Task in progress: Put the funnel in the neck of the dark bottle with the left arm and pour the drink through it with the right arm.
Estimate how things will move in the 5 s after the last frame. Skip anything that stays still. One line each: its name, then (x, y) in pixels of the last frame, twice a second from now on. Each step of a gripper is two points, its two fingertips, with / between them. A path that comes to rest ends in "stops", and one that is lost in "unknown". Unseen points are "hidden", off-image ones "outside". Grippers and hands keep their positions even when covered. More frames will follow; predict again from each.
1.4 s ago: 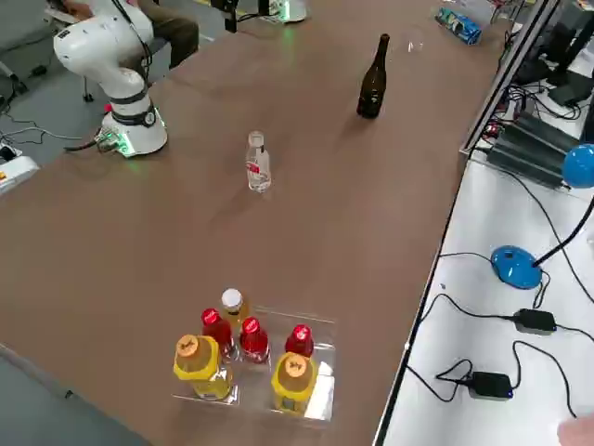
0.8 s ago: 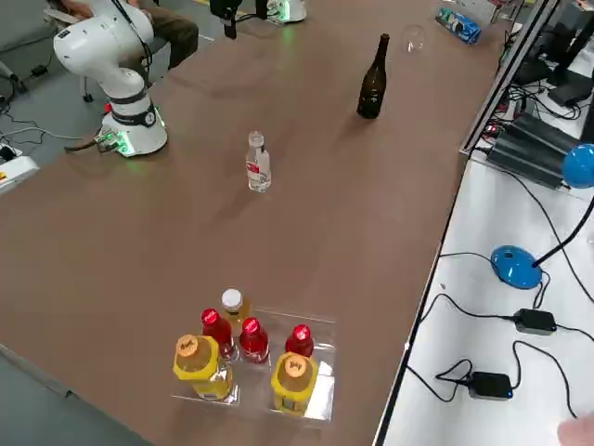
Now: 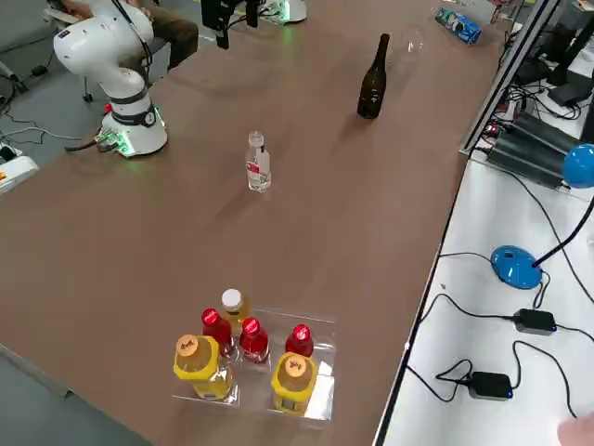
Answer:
clear funnel: (413, 41) (413, 41) (413, 41) (415, 39) (423, 27) (432, 16) (420, 11) (409, 6) (398, 1) (396, 3) (394, 5)
left gripper: (225, 48)/(253, 27) (223, 50)/(249, 27) (222, 52)/(245, 28) (221, 59)/(238, 35) (219, 87)/(223, 73) (217, 115)/(208, 111) (232, 140)/(219, 131) (248, 165)/(230, 152) (263, 190)/(241, 173) (266, 190)/(243, 173) (268, 190)/(245, 174)
right gripper: outside outside outside (420, 29)/(424, 24) (427, 16)/(431, 12) (434, 4)/(438, 1) outside outside outside outside outside

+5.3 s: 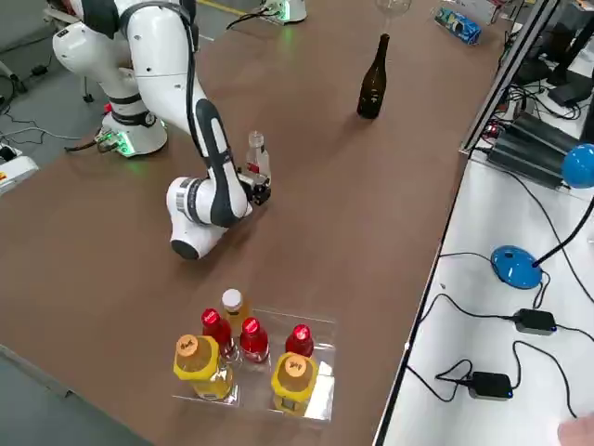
clear bottle with red and white label: (258, 164) (258, 164) (258, 164) (258, 164) (258, 164) (259, 164) (261, 163) (265, 153) (273, 141) (291, 114) (309, 88)
left gripper: (270, 190)/(246, 174) (271, 186)/(247, 170) (273, 182)/(248, 167) (275, 179)/(250, 164) (276, 177)/(251, 164) (274, 177)/(252, 165) (274, 176)/(253, 164) (278, 166)/(257, 155) (286, 154)/(265, 142) (302, 128)/(283, 112) (319, 102)/(302, 83)
right gripper: outside outside (392, 5)/(396, 3) outside outside outside (410, 15)/(394, 3) (403, 24)/(386, 7) (397, 32)/(379, 11) (398, 34)/(376, 17) (398, 36)/(374, 23)

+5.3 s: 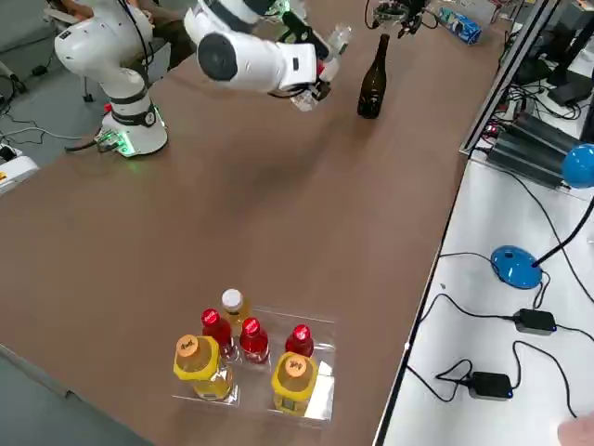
clear bottle with red and white label: (319, 72) (329, 37) (338, 2) (331, 1) (327, 0) hidden hidden (348, 0) (358, 0) (371, 1) (379, 1)
left gripper: (329, 86)/(314, 65) (334, 51)/(321, 33) (339, 15)/(329, 0) outside outside outside outside outside outside outside outside

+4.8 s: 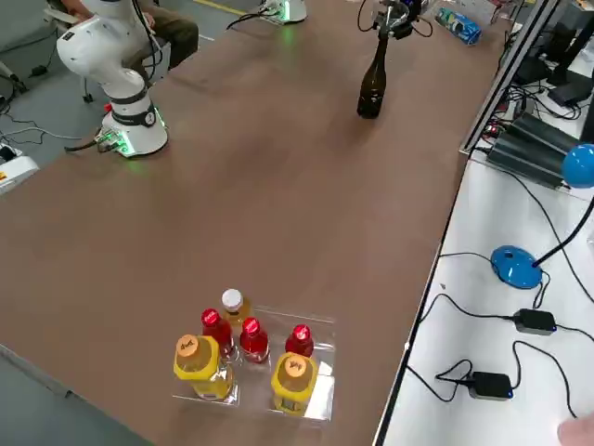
clear bottle with red and white label: (379, 1) (380, 1) (381, 2) (381, 2) (376, 2) (369, 1) (363, 1) (359, 5) (348, 23) (324, 61) (299, 99)
left gripper: outside outside outside outside outside outside (356, 7)/(353, 0) (355, 15)/(352, 0) (346, 36)/(341, 15) (326, 75)/(318, 53) (307, 114)/(294, 91)
right gripper: (389, 37)/(378, 33) (389, 37)/(378, 33) (389, 37)/(378, 33) (389, 37)/(378, 33) (395, 37)/(380, 31) (402, 37)/(383, 28) (409, 37)/(386, 26) (425, 23)/(402, 11) (435, 12)/(413, 1) outside outside

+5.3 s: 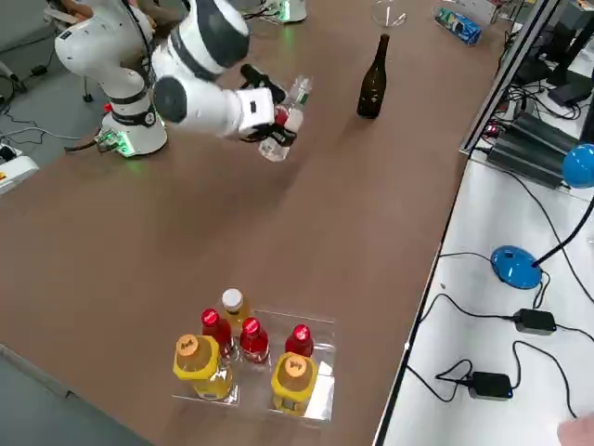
clear bottle with red and white label: (285, 122) (276, 140) (268, 153) (265, 157) (265, 158) stops
left gripper: (295, 138)/(280, 114) (286, 153)/(268, 138) (279, 164)/(259, 153) (277, 167)/(257, 156) (277, 168)/(257, 157) (277, 170)/(257, 159) (278, 171)/(256, 158) (280, 172)/(254, 157) (281, 174)/(252, 156) (276, 177)/(249, 159) (271, 180)/(245, 161)

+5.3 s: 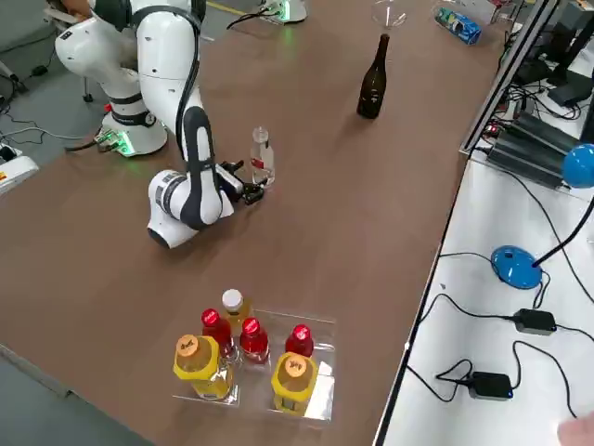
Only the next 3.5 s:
left gripper: (267, 182)/(243, 163) (262, 178)/(237, 154) (259, 173)/(236, 145) (258, 150)/(247, 121) (255, 106)/(268, 74) (246, 73)/(270, 44) (235, 52)/(262, 30) (233, 50)/(261, 29)

